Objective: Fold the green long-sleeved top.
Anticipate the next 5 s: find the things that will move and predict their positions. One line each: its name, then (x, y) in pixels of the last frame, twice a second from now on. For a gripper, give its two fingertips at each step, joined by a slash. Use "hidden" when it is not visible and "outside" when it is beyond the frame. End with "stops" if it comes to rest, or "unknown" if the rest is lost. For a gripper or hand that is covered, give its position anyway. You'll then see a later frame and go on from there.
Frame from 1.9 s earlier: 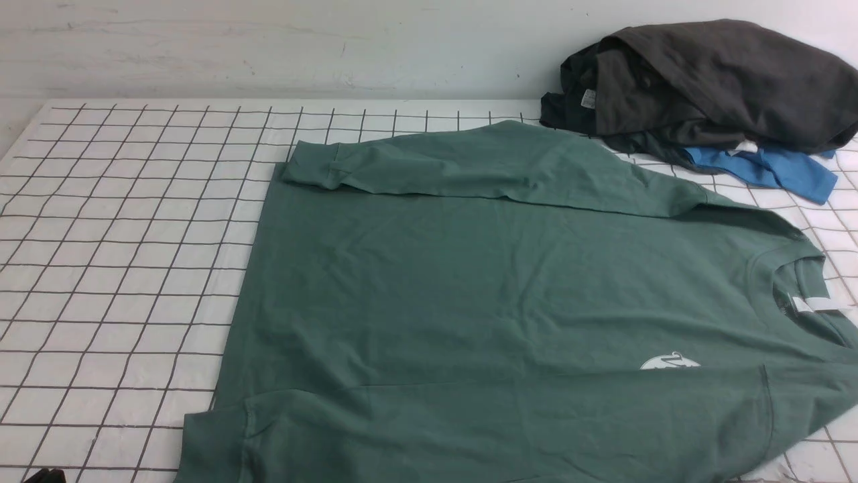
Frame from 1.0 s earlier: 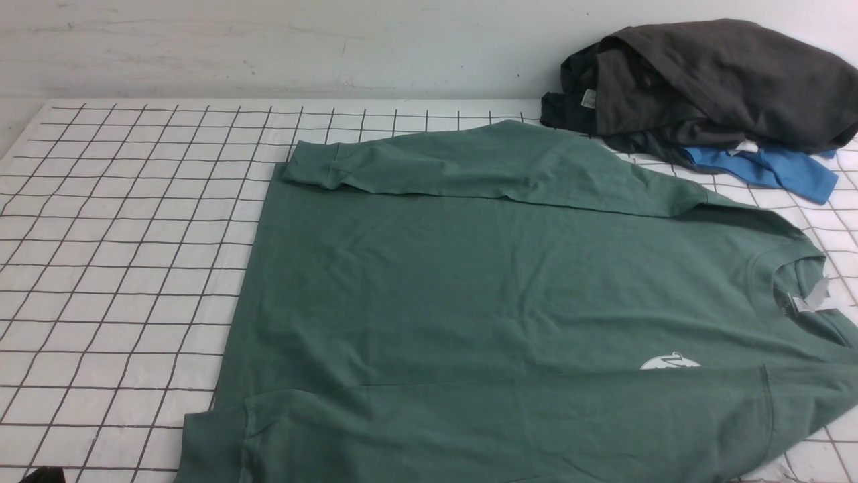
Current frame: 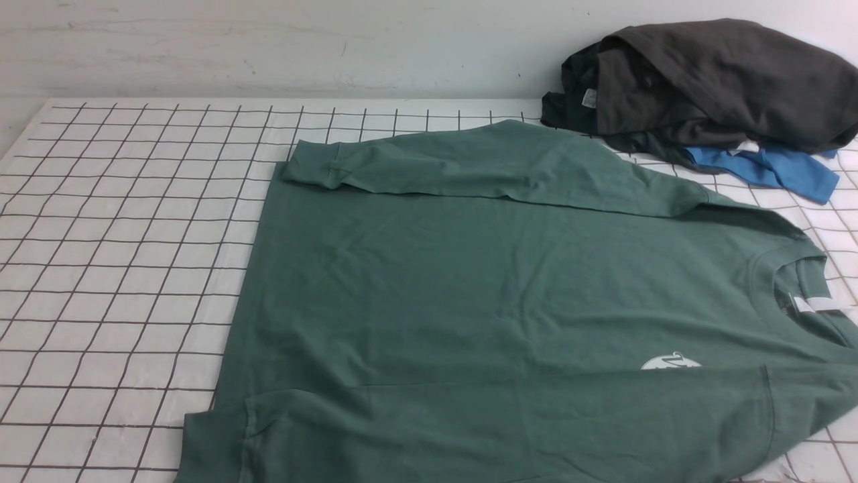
robot's left gripper: outside (84, 238)/(84, 238) (151, 420)/(187, 424) (175, 427)/(201, 431) (206, 335)/(206, 335) (232, 179)/(233, 179) (251, 152)/(279, 156) (284, 159)/(309, 163) (307, 89)/(308, 89) (239, 151)/(240, 151) (249, 222)/(250, 222)
robot's right gripper: outside outside (778, 373)/(778, 373) (758, 334)/(758, 334) (757, 333)/(757, 333) (755, 330)/(755, 330) (687, 374)/(687, 374) outside (660, 396)/(660, 396) (703, 347)/(703, 346) (715, 260)/(727, 256)

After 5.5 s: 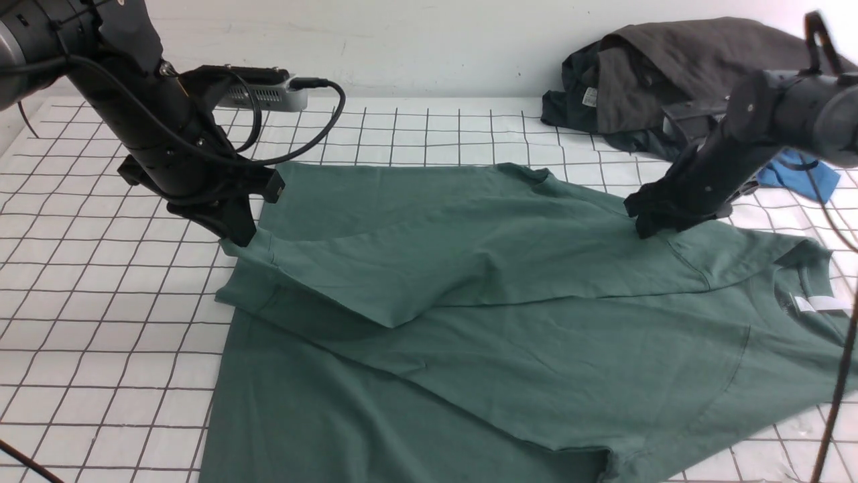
robot's left gripper: (244, 236)/(245, 236) (243, 240)/(244, 240) (237, 239)/(249, 241) (208, 219)/(243, 228) (204, 216)/(240, 225) (204, 216)/(239, 225) (205, 216)/(239, 225) (252, 240)/(279, 250) outside outside (178, 449)/(178, 449)
robot's right gripper: (641, 230)/(673, 223) (660, 212)/(661, 212) (647, 212)/(654, 211) (639, 233)/(654, 229) (669, 201)/(670, 200) (654, 186)/(663, 184) (554, 199)/(557, 197) (630, 115)/(631, 115) (551, 15)/(552, 15) outside (683, 27)/(684, 26)

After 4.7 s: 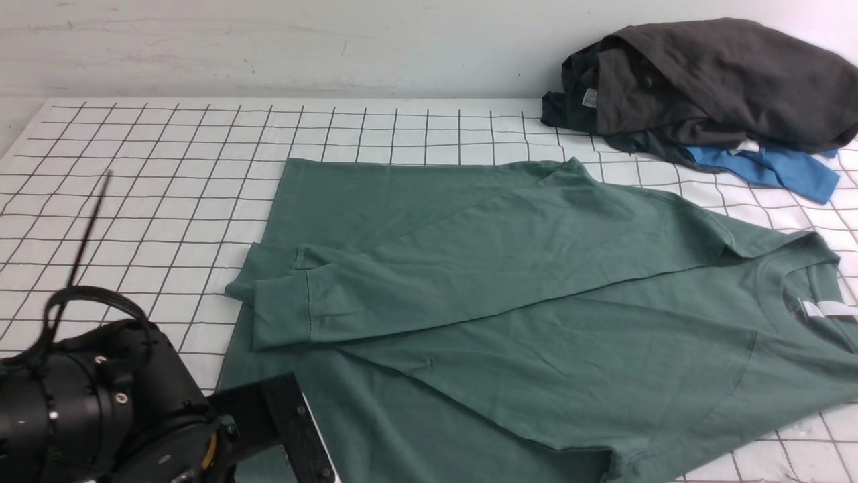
green long-sleeved top: (504, 325) (506, 322) (511, 315) (515, 306) (512, 285) (506, 261) (500, 237) (499, 232) stops
robot's left gripper: outside (170, 436)/(170, 437) (174, 440)/(175, 441) (185, 419)/(185, 420) (205, 160)/(206, 160) (223, 112)/(250, 119) (271, 128)/(290, 133) (339, 77)/(339, 77) (244, 177)/(244, 177) (190, 290)/(190, 290) (132, 432)/(132, 432)
robot's right gripper: outside (726, 327)/(726, 324) (797, 432)/(798, 389) (805, 405)/(806, 401) (777, 198)/(778, 197) (666, 176)/(682, 171) (562, 217)/(566, 216) (547, 145)/(547, 145) (513, 188)/(513, 188) (516, 118)/(518, 118) (699, 142)/(706, 141)

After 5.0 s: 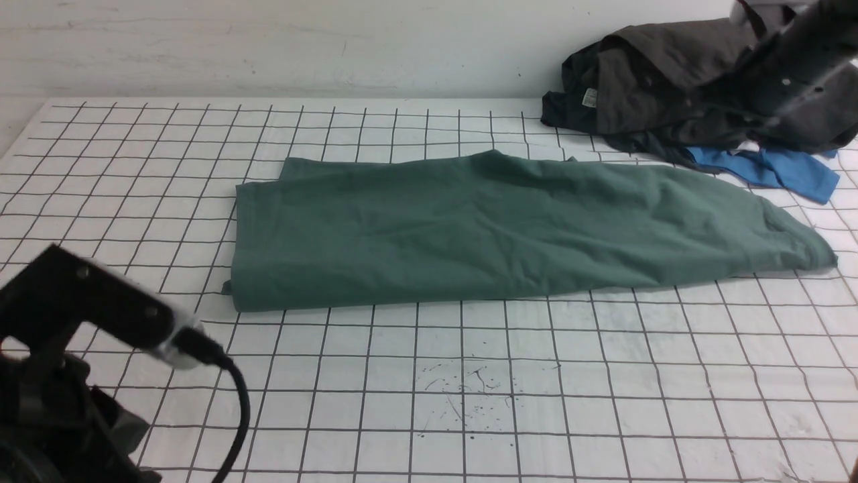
green long-sleeved top: (499, 229) (499, 229) (509, 228) (538, 224) (539, 227) (511, 240) stops
robot's left gripper: (132, 432)/(132, 432) (145, 431)/(145, 431) (146, 427)/(146, 427) (147, 442)/(147, 442) (149, 423)/(149, 423) (149, 424)/(149, 424) (121, 402)/(121, 402) (17, 405)/(17, 405) stops
robot's right gripper: (699, 142)/(706, 141) (790, 249)/(838, 248) (780, 260)/(809, 264) outside (469, 139)/(474, 138) (376, 193)/(406, 182) (365, 271)/(366, 271) (544, 30)/(544, 30) (727, 338)/(727, 338) outside (842, 471)/(842, 471)

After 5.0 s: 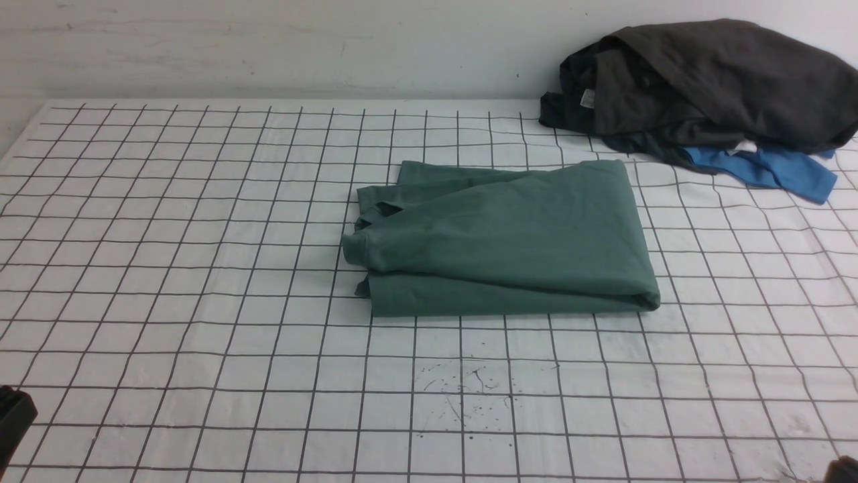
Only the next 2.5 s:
robot's left gripper: (18, 406)/(18, 406) (18, 407)/(18, 407) (22, 415)/(22, 415) outside stops
robot's right gripper: (842, 471)/(842, 471) outside stops

